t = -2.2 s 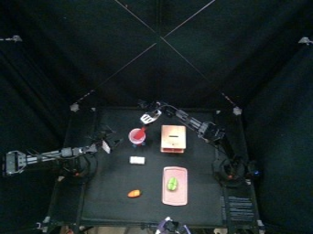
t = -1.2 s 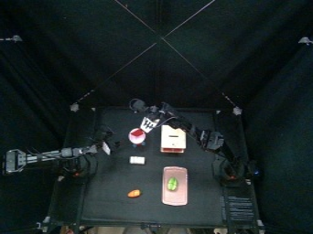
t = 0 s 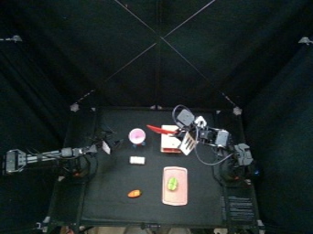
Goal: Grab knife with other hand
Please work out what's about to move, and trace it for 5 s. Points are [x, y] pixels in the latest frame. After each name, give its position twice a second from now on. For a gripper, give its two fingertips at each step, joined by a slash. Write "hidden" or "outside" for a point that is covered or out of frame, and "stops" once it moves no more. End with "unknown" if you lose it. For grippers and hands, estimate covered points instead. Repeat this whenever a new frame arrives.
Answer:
red plastic knife: [162, 130] [167, 143] [173, 148] [171, 167] [172, 165] [169, 172] [166, 174] [169, 166] [174, 165] stops
robot's left gripper: [118, 134]/[123, 141] [119, 135]/[124, 144] [123, 140]/[127, 150] [125, 144]/[128, 155] [128, 151]/[129, 164] [134, 156]/[133, 169] [139, 161]/[138, 174] [146, 161]/[147, 174] [150, 159]/[152, 170] [154, 156]/[154, 166] [157, 149]/[158, 161]
robot's right gripper: [173, 136]/[174, 135] [179, 149]/[179, 148] [185, 154]/[185, 153] [186, 165]/[186, 164] [185, 165]/[185, 164] [182, 170]/[182, 169] [177, 172]/[177, 172] [179, 166]/[179, 165] [185, 165]/[185, 164] stops

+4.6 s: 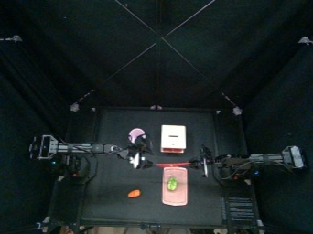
robot's left gripper: [155, 155]/[155, 165] [158, 149]/[158, 161] [159, 151]/[159, 164] [159, 147]/[160, 160] [160, 146]/[161, 159] [161, 147]/[162, 159] [163, 149]/[164, 162] [164, 157]/[164, 169] [152, 142]/[155, 154] [159, 154]/[160, 167] [154, 152]/[155, 165]

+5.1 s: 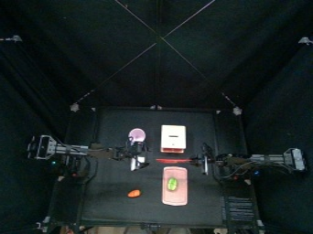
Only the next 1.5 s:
robot's left gripper: [152, 151]/[153, 164] [155, 154]/[154, 165] [158, 157]/[157, 168] [158, 160]/[157, 170]

